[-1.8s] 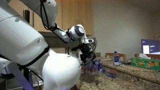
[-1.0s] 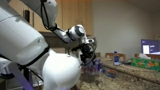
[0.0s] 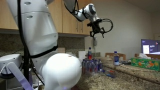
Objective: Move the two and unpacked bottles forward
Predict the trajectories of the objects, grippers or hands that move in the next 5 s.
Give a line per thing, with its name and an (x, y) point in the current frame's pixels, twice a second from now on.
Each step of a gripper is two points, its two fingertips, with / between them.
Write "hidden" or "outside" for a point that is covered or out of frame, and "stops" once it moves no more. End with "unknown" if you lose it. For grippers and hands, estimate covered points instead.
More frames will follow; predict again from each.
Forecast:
water bottle with red flower label: (90, 54) (90, 54) (90, 54) (90, 54) (90, 54) (90, 54) (90, 54) (90, 54) (93, 53) (97, 51) (100, 54)
gripper: (103, 38)/(95, 40) (98, 37)/(92, 40) (99, 47)/(92, 49) (98, 48)/(91, 49) (94, 51)/(88, 51) (93, 49)/(87, 49) (91, 50)/(87, 50) (91, 50)/(88, 50) (91, 50)/(89, 50) (97, 47)/(94, 47) (102, 48)/(99, 49)

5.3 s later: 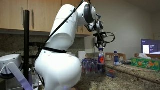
water bottle with red flower label: (101, 57) (100, 61) (96, 65) (98, 66) (100, 69) (101, 71) (101, 73) stops
gripper: (103, 51)/(100, 51) (102, 55)/(99, 55) (99, 59)/(96, 58) (100, 60)/(97, 59) (103, 63)/(100, 62) (104, 65)/(100, 64) (106, 64)/(99, 63) (107, 55)/(100, 55) (110, 48)/(103, 49) (111, 49)/(104, 50) (114, 53)/(108, 53)

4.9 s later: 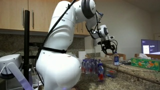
water bottle with blue label: (116, 59) (116, 59) (116, 59) (114, 58) (115, 55) (118, 51) (115, 55) (111, 60) (109, 61) (108, 64) (110, 68)
gripper: (113, 53)/(107, 53) (116, 47)/(109, 47) (117, 48)/(111, 48) (115, 56)/(111, 55) (118, 51)/(114, 51) (119, 48)/(115, 48) (118, 51)/(113, 52) (113, 58)/(109, 57) (111, 58)/(108, 58) (108, 62)/(105, 61) (112, 63)/(109, 62)

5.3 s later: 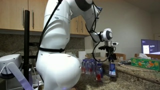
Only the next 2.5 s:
water bottle with blue label: (112, 68) (111, 74) (109, 73) stops
gripper: (113, 64)/(110, 63) (113, 65)/(110, 64) (114, 64)/(109, 62) (112, 58)/(107, 57) (103, 45)/(98, 45) (103, 44)/(97, 44)

